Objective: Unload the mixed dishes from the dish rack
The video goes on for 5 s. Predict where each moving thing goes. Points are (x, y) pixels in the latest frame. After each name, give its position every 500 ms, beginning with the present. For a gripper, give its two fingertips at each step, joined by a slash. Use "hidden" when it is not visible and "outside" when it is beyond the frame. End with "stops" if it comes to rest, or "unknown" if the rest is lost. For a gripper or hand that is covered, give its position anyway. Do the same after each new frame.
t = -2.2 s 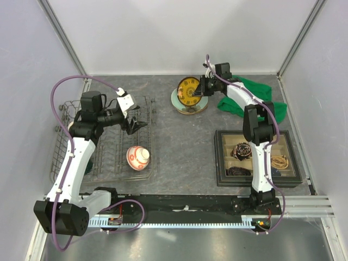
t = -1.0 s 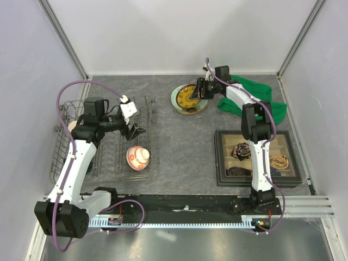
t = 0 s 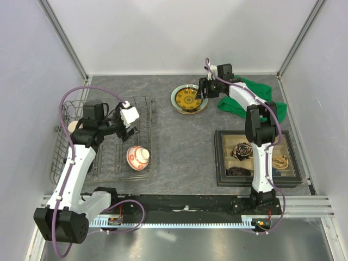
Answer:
robot's left gripper: (132, 115)/(139, 130) (120, 117)/(128, 132) (107, 122)/(114, 138) (118, 136)/(124, 151) (124, 148)/(129, 159) (125, 151)/(130, 159) (128, 152)/(132, 160) (131, 152)/(133, 159) (132, 151)/(134, 155) (135, 151)/(137, 155) (137, 151)/(138, 154)
robot's right gripper: (196, 98)/(204, 97) (199, 102)/(207, 100) (199, 99)/(209, 95) (198, 102)/(208, 98) (198, 103)/(207, 100) (197, 106)/(207, 102) (198, 107)/(207, 103) (199, 107)/(208, 104) (200, 108)/(209, 105) stops

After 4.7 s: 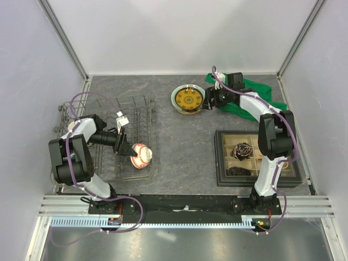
orange and white bowl: (141, 156) (142, 154) (144, 151) (143, 149) (140, 144) (140, 142) (138, 131) (137, 127) (144, 123) (160, 120) (176, 119)
robot's left gripper: (135, 151)/(137, 154) (137, 153)/(137, 154) (138, 154)/(138, 154) (137, 153)/(138, 154) (136, 148)/(136, 148) (136, 146)/(136, 147) (134, 137)/(134, 137) (133, 132)/(133, 132) (144, 132)/(144, 132) (158, 126)/(158, 126) (177, 126)/(177, 126)
robot's right gripper: (201, 108)/(211, 105) (202, 108)/(212, 106) (203, 108)/(212, 105) (203, 109)/(213, 106) (204, 109)/(213, 106) (204, 109)/(214, 106) (205, 109)/(214, 106) (205, 109)/(214, 107) (205, 109)/(214, 107) (205, 109)/(215, 107) (219, 96)/(231, 94)

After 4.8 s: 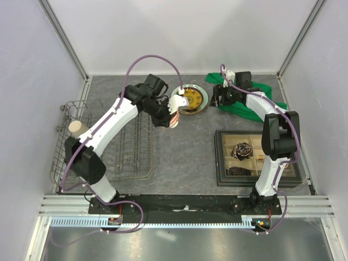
orange and white bowl: (171, 119) (183, 120) (197, 124) hidden hidden hidden hidden hidden (200, 126) stops
robot's left gripper: (169, 126)/(169, 126) (186, 129)/(186, 129) (198, 132)/(198, 132) (199, 135)/(199, 135) (199, 134)/(199, 134) (198, 135)/(198, 136) (199, 134)/(199, 139) (197, 124)/(197, 135) (140, 103)/(149, 114) (93, 110)/(106, 117) (74, 120)/(89, 123)
robot's right gripper: (210, 105)/(220, 102) (224, 94)/(236, 92) (226, 94)/(238, 93) (228, 95)/(240, 93) (229, 95)/(241, 94) (230, 95)/(242, 94) (230, 96)/(242, 95) (230, 97)/(242, 97) (230, 98)/(241, 98) (229, 99)/(240, 99) (228, 101)/(239, 101)

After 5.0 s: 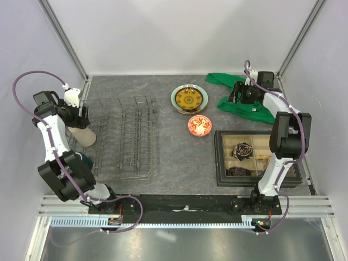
beige cup: (83, 134) (82, 133) (82, 133) (82, 133) (83, 133) (83, 133) (83, 133) (83, 133) (84, 133) (83, 130) (87, 114)
robot's left gripper: (74, 119)/(89, 122) (69, 123)/(83, 126) (68, 122)/(83, 125) (69, 121)/(83, 124) (69, 121)/(83, 124) (67, 120)/(82, 123) (69, 122)/(83, 125) (73, 126)/(85, 128) (75, 126)/(86, 129) (75, 123)/(85, 126) (69, 106)/(81, 110)

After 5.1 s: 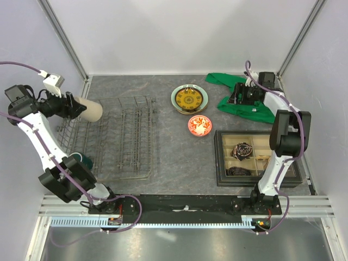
beige cup: (88, 109) (105, 103) (120, 110) (118, 97) (118, 86) (130, 80) (141, 85) (147, 89) (154, 94) (158, 96) (160, 99)
robot's left gripper: (75, 102)/(86, 106) (93, 97)/(99, 101) (109, 103)/(113, 107) (108, 91)/(112, 97) (106, 80)/(109, 84) (119, 74)/(121, 76) (134, 81)/(133, 80) (140, 86)/(138, 84) (147, 90)/(146, 88) (153, 95)/(152, 93) (153, 97)/(152, 95)
robot's right gripper: (228, 102)/(238, 103) (202, 93)/(210, 87) (169, 110)/(174, 101) (161, 113)/(166, 104) (161, 117)/(166, 108) (162, 114)/(168, 105) (165, 99)/(173, 90) (166, 96)/(174, 87) (166, 97)/(172, 91) (168, 96)/(173, 91) (171, 94)/(171, 94)

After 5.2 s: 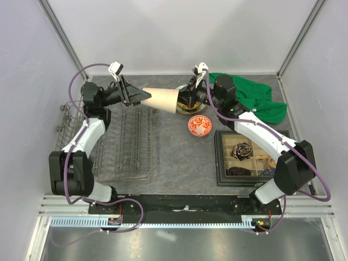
beige cup: (161, 99) (157, 100) (164, 94) (174, 94) (178, 104) (181, 115) (180, 122) (179, 122) stops
robot's left gripper: (153, 98)/(152, 95) (154, 100)/(153, 98) (139, 94)/(138, 93) (122, 88)/(131, 92) (114, 100)/(127, 106) (113, 104)/(126, 111) (113, 105)/(125, 112) (112, 106)/(125, 113) (113, 106)/(125, 113) (112, 109)/(125, 116) (104, 109)/(118, 116)
robot's right gripper: (171, 96)/(171, 96) (169, 97)/(169, 97) (177, 93)/(177, 93) (186, 90)/(186, 90) (188, 106)/(188, 106) (189, 113)/(189, 113) (186, 115)/(186, 115) (185, 118)/(185, 117) (184, 120)/(187, 116) (180, 117)/(185, 109) (177, 107)/(185, 96)

